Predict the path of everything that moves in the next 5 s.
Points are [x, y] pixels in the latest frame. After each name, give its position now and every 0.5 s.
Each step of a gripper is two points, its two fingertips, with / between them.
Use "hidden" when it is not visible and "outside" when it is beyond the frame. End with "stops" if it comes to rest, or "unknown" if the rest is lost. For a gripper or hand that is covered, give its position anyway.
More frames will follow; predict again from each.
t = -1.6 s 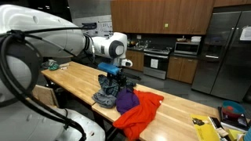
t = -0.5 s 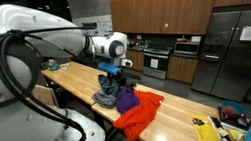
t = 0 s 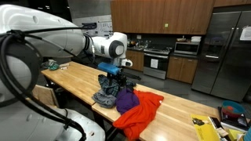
gripper: [120, 91]/[111, 86] [124, 88]/[116, 82] [131, 83]/[123, 78] [142, 79]/[134, 74] [147, 74]/[139, 69] [147, 79]/[139, 74] [146, 89]/[138, 84] [147, 94]/[140, 89] [151, 94]/[144, 90] stops

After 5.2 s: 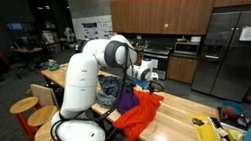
gripper: [151, 94]/[144, 90] [151, 94]/[144, 90] [151, 94]/[144, 90] [155, 90]/[147, 86] [155, 86]/[147, 82] [154, 89]/[147, 85] [154, 94]/[147, 89] [154, 97]/[147, 93] [155, 99]/[149, 94] stops

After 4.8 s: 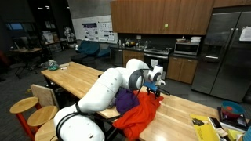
red cloth: [140, 113] [140, 113] [140, 113] [140, 113] [141, 113] [142, 112] [143, 111] [145, 110] [145, 109] [145, 109] [144, 111]
gripper: [155, 99]/[149, 95] [154, 98]/[147, 94] [154, 99]/[147, 95] [153, 98]/[150, 96] [152, 96]/[152, 96] [153, 92]/[153, 92] [154, 88]/[154, 87] [157, 85]/[156, 85] [157, 84]/[156, 83] [153, 85]/[152, 85] [152, 90]/[151, 89]

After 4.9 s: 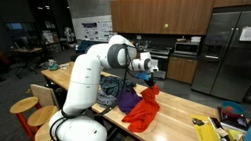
red cloth: [144, 111] [144, 112] [143, 113] [143, 113] [143, 114] [142, 114] [142, 114] [141, 114] [139, 113] stops
gripper: [152, 89]/[151, 89] [152, 94]/[151, 93] [149, 96]/[148, 95] [148, 98]/[147, 98] [152, 101]/[151, 101] [147, 100]/[147, 99] [144, 98]/[143, 98] [142, 98]/[142, 98] [137, 89]/[136, 89] [135, 86]/[135, 86] [144, 94]/[143, 93]

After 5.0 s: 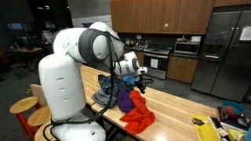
gripper: [144, 94]/[143, 93] [149, 90]/[144, 88] [142, 88]/[134, 85] [146, 90]/[137, 87] [147, 91]/[138, 88] [145, 91]/[137, 88] [143, 91]/[135, 87] [143, 92]/[135, 88] [145, 95]/[137, 91] [143, 92]/[135, 88] [143, 92]/[135, 88]

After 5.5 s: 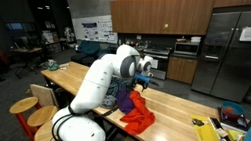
gripper: [142, 91]/[135, 88] [141, 91]/[134, 88] [141, 91]/[135, 88] [140, 91]/[136, 89] [142, 91]/[135, 88] [142, 91]/[135, 88] [141, 91]/[135, 89] [140, 92]/[135, 90] [138, 91]/[137, 91] [139, 90]/[139, 90] [140, 89]/[140, 88]

